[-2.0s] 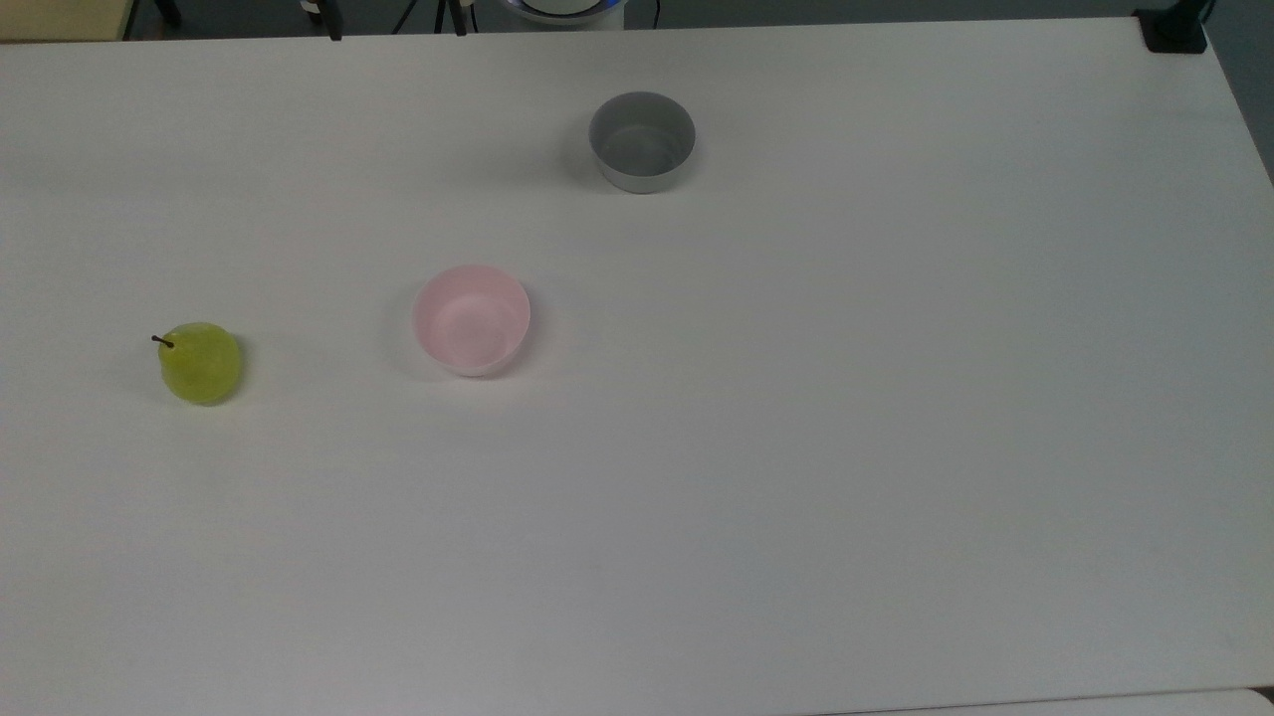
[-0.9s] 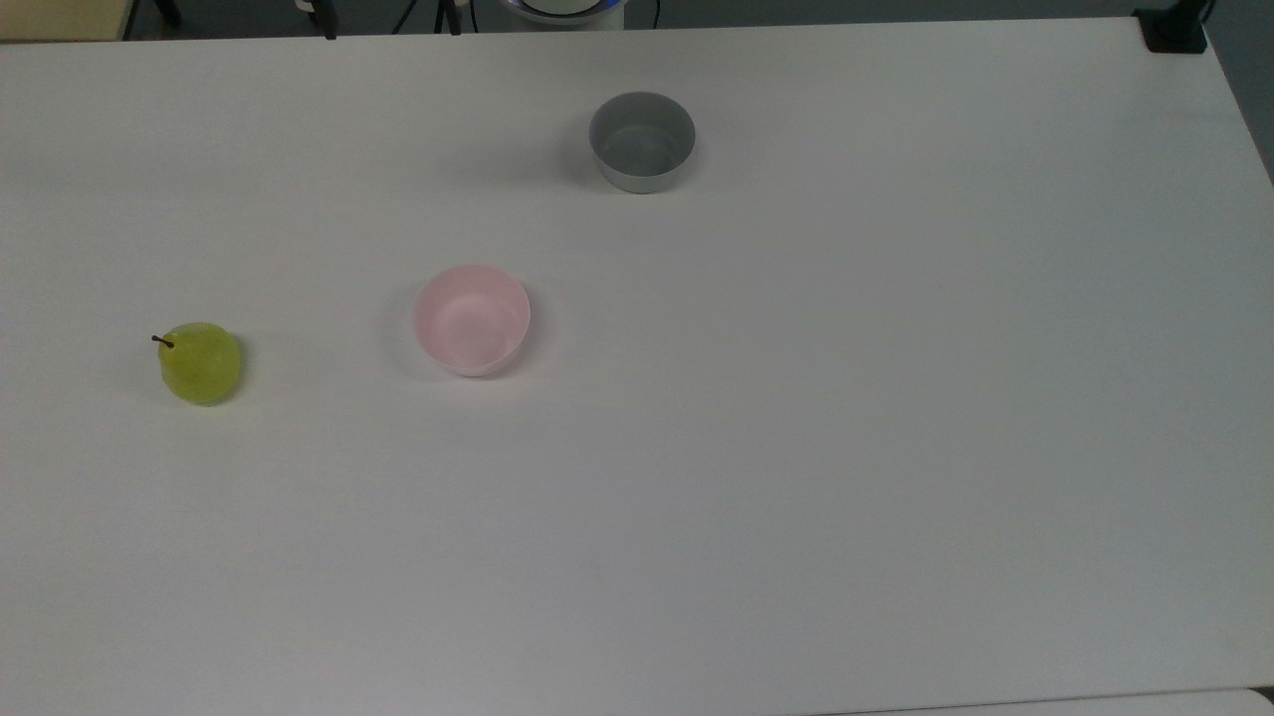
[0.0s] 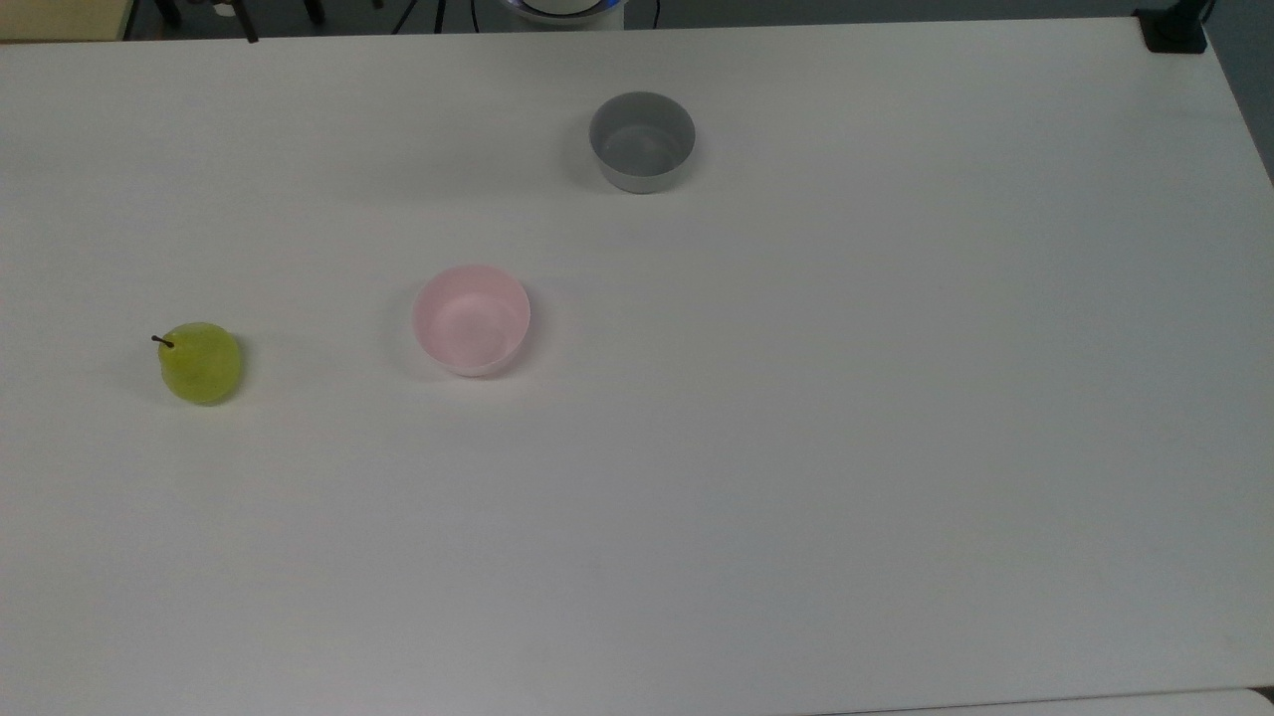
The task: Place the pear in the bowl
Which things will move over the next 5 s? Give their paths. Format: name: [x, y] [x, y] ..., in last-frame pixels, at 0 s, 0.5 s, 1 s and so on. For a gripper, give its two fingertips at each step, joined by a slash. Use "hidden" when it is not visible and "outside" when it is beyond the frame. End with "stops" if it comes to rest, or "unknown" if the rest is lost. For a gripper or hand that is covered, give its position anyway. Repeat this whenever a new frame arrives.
green pear: [201, 364] [201, 364] [201, 364] [201, 364] [201, 364] [201, 364] [199, 363] [193, 350] [207, 261] [275, 163] [352, 75]
gripper: [258, 34]/[371, 5] [121, 78]/[249, 66] [69, 168]/[194, 160] [109, 257]/[216, 252] [134, 313]/[233, 313] [138, 344]/[235, 345] [163, 358]/[222, 359] [154, 350]/[213, 351] [153, 255]/[215, 256] [228, 153]/[296, 152] [314, 51]/[386, 46]

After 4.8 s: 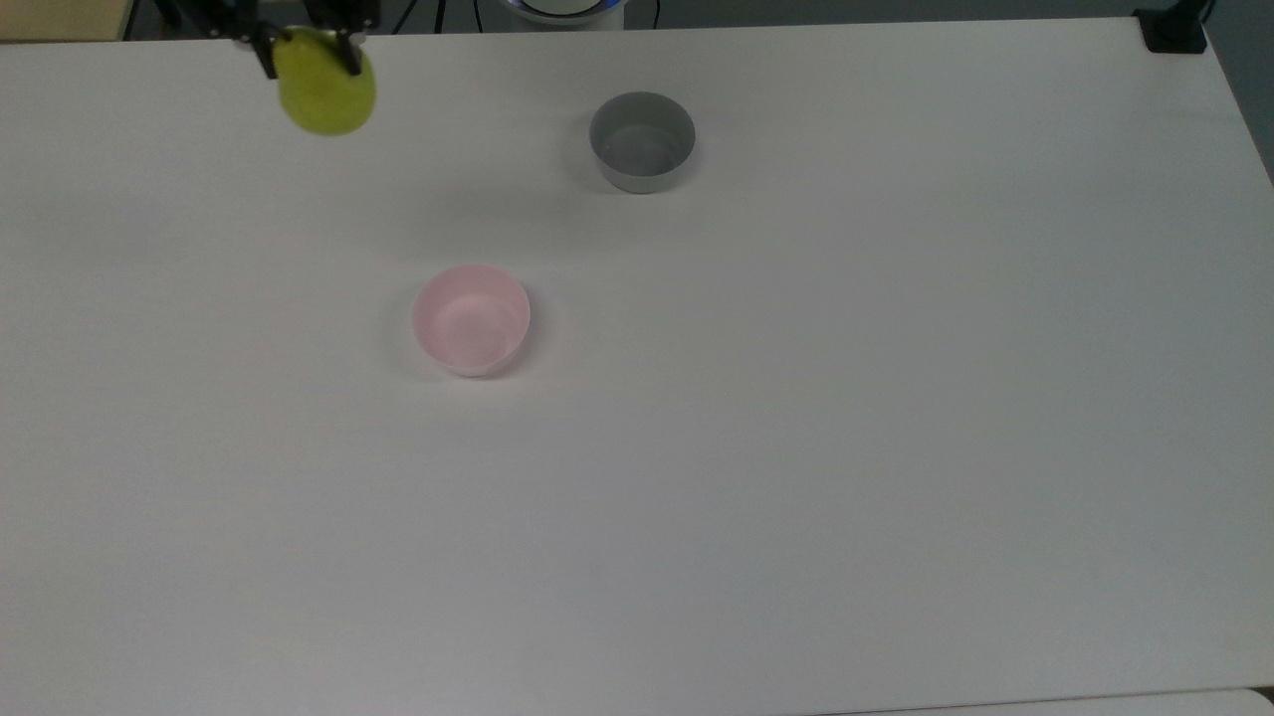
green pear: [324, 84] [409, 57] [442, 117] [451, 205] [458, 272] [467, 308] [477, 323] stops
gripper: [277, 72]/[349, 68] [366, 41]/[438, 35] [402, 102]/[470, 98] [416, 193]/[478, 190] [423, 260]/[480, 258] [433, 303]/[488, 300] [446, 321]/[501, 318] [422, 316]/[512, 313] [412, 261]/[508, 261] [392, 138]/[498, 141] [377, 0]/[488, 8]

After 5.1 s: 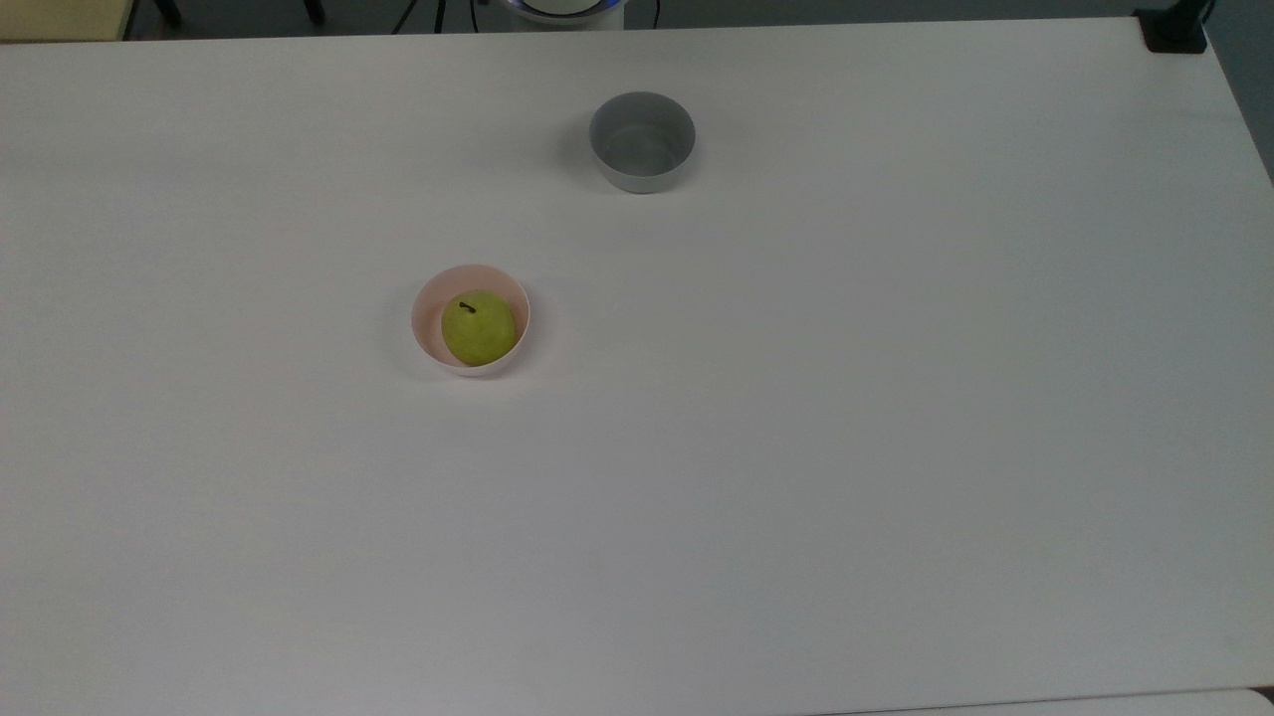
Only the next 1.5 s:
gripper: outside outside [344, 8]/[460, 3] [360, 28]/[474, 22]

